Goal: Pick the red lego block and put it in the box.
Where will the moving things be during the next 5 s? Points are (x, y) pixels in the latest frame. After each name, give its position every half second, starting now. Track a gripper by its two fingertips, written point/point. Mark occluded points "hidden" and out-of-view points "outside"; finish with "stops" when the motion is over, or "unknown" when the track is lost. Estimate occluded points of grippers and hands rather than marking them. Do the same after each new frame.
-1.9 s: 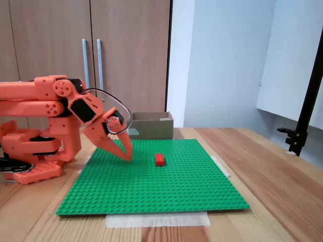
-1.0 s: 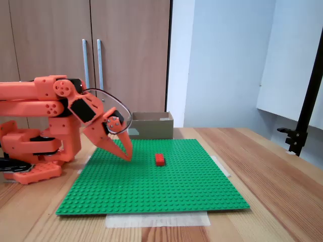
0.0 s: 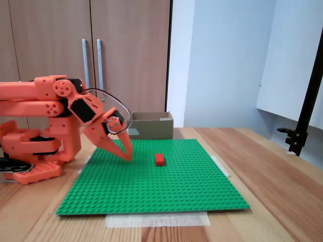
gripper: (126, 170)/(126, 170) (126, 170)/(126, 170) (126, 170)/(126, 170) (128, 167)/(128, 167) (132, 152)/(132, 152) (141, 144)/(141, 144) (150, 145)/(154, 145) (148, 155)/(169, 156) (152, 160)/(172, 161) (153, 167)/(173, 167) (155, 166)/(164, 166)

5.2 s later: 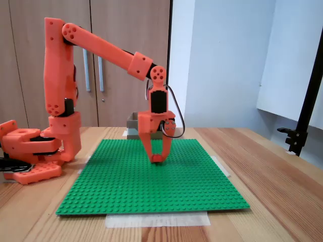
red lego block: (157, 158) (158, 145) (164, 122) (162, 105) (155, 97) (147, 94) (151, 98) (151, 102) (150, 106) (151, 107) hidden
gripper: (156, 166)/(162, 166) (158, 153)/(164, 152) (163, 131)/(169, 130) (163, 112)/(168, 110) (154, 99)/(158, 97) (147, 100)/(150, 98) (152, 103)/(155, 102) (151, 108)/(154, 106) (149, 111)/(152, 109) (151, 112)/(154, 110) (149, 113)/(155, 110)

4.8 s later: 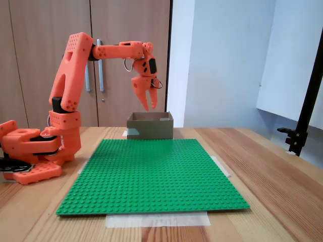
gripper: (150, 112)/(156, 110) (154, 99)/(154, 99) (153, 107)/(153, 107) (143, 126)/(143, 126) (133, 155)/(133, 155) (130, 166)/(130, 166) stops

